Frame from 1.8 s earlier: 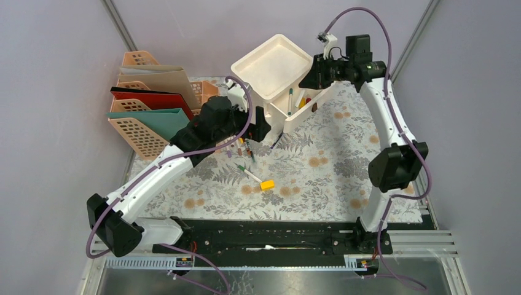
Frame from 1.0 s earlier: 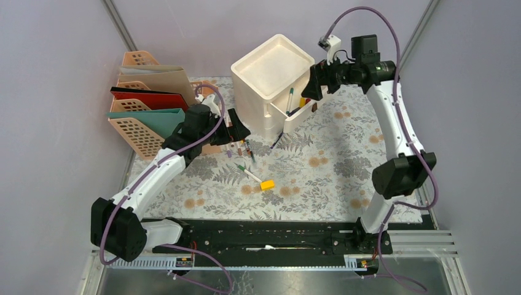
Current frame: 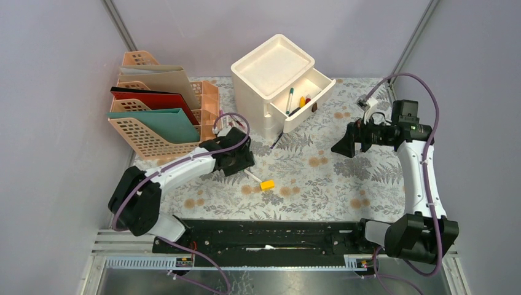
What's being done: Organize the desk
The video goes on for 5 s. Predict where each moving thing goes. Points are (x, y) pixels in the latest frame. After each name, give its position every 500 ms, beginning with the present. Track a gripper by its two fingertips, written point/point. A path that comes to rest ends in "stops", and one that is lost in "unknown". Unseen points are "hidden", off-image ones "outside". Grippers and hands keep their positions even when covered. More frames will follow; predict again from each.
white marker with green cap: (250, 174) (251, 173) (251, 173) (249, 173) (248, 173) (248, 173) (244, 171) (246, 163) (261, 147) (283, 133) (292, 131)
robot's left gripper: (237, 171)/(251, 164) (243, 174)/(254, 169) (249, 168)/(249, 168) (247, 154)/(247, 154) (239, 169)/(250, 168) (240, 177)/(252, 176) (244, 178)/(244, 178) (243, 171)/(243, 171) (257, 156)/(258, 156) (285, 139)/(285, 139) (293, 137)/(294, 137)
robot's right gripper: (332, 148)/(344, 139) (328, 168)/(339, 160) (328, 170)/(339, 160) (330, 151)/(344, 142) (330, 149)/(344, 140) (337, 145)/(355, 139) (340, 142)/(360, 139) (328, 146)/(341, 141) (305, 150)/(313, 144) (293, 127)/(297, 125) (290, 125)/(292, 124)

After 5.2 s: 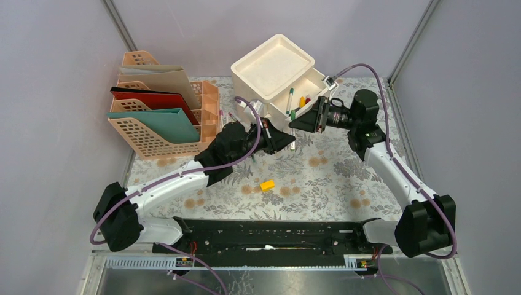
white marker with green cap: (292, 130) (291, 121) (295, 96) (296, 95) (294, 100) stops
robot's left gripper: (294, 137)/(294, 137) (282, 136)/(294, 139) (238, 137)/(258, 137) (229, 146)/(251, 143) (225, 149)/(246, 145) (224, 150)/(246, 145) (231, 143)/(244, 139) (235, 137)/(239, 136) (234, 133)/(238, 132) stops
robot's right gripper: (289, 124)/(290, 123) (286, 117)/(286, 116) (293, 89)/(295, 89) (296, 81)/(298, 82) (290, 81)/(306, 85) (303, 85)/(316, 79) (327, 112)/(341, 104) (329, 131)/(344, 126) stops

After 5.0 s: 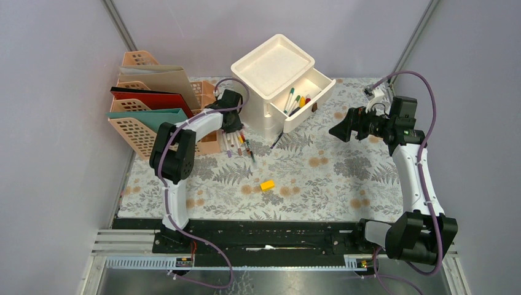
robot's left gripper: (234, 130)/(238, 129) (234, 130)/(238, 128) (235, 129)/(238, 128) (234, 127)/(239, 126) (233, 128)/(239, 126) (234, 127)/(240, 124) (234, 132)/(242, 130) (235, 142)/(241, 140) (236, 141)/(241, 139) (236, 140)/(239, 140) (234, 144)/(238, 143)

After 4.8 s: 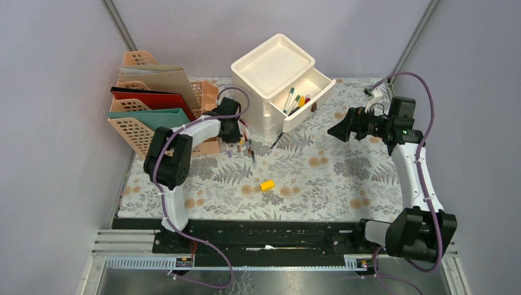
white marker with peach cap: (237, 139) (237, 139) (238, 141) (239, 147) (261, 132) (288, 123) (292, 119) (296, 107) (298, 100) stops
robot's left gripper: (236, 141)/(238, 141) (235, 145)/(239, 144) (238, 148)/(238, 148) (238, 153)/(239, 153) (265, 134)/(265, 134) (291, 127)/(291, 127) (293, 125)/(296, 126) (245, 122)/(263, 123) (231, 137)/(249, 133) (228, 140)/(246, 133) (230, 139)/(250, 131)
robot's right gripper: (329, 130)/(342, 126) (329, 130)/(342, 126) (328, 131)/(341, 126) (324, 135)/(332, 128) (300, 133)/(303, 119) (291, 113)/(295, 109) (289, 111)/(289, 111) (293, 91)/(293, 91) (299, 81)/(307, 84) (294, 84)/(309, 82) (320, 110)/(329, 102)

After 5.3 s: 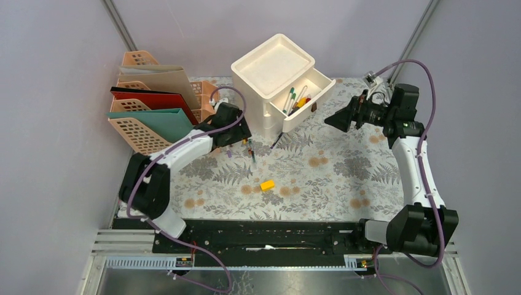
white marker with yellow cap: (242, 130) (242, 130) (242, 130) (240, 135) (238, 139) (244, 135) (259, 127) (278, 121) (293, 119) (298, 118) (298, 111)
robot's left gripper: (233, 140)/(249, 134) (237, 139)/(245, 137) (237, 138)/(243, 136) (239, 137)/(243, 136) (238, 143)/(240, 142) (242, 140)/(244, 140) (251, 130)/(252, 131) (278, 130)/(279, 130) (294, 125)/(295, 126) (297, 126)/(298, 126) (272, 122)/(287, 126)
robot's right gripper: (326, 119)/(335, 113) (328, 121)/(338, 116) (328, 121)/(338, 116) (328, 121)/(338, 115) (329, 120)/(339, 115) (328, 122)/(335, 116) (315, 133)/(318, 125) (306, 125)/(308, 115) (299, 116)/(301, 112) (295, 116)/(295, 116) (294, 108)/(294, 108)

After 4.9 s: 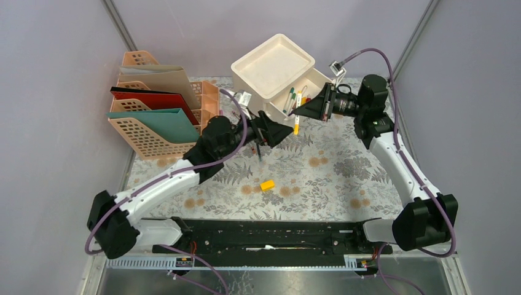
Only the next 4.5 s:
white marker with yellow cap: (297, 113) (301, 95) (303, 97) stops
robot's left gripper: (278, 123)/(293, 127) (235, 130)/(253, 126) (218, 145)/(236, 135) (217, 149)/(237, 140) (222, 154)/(241, 145) (227, 148)/(240, 144) (222, 150)/(229, 148) (224, 148)/(230, 146) (227, 148)/(229, 147) (231, 160)/(233, 159)
robot's right gripper: (294, 110)/(294, 110) (300, 92)/(300, 92) (304, 88)/(307, 90) (296, 85)/(311, 88) (307, 106)/(314, 101) (320, 116)/(328, 112) stops

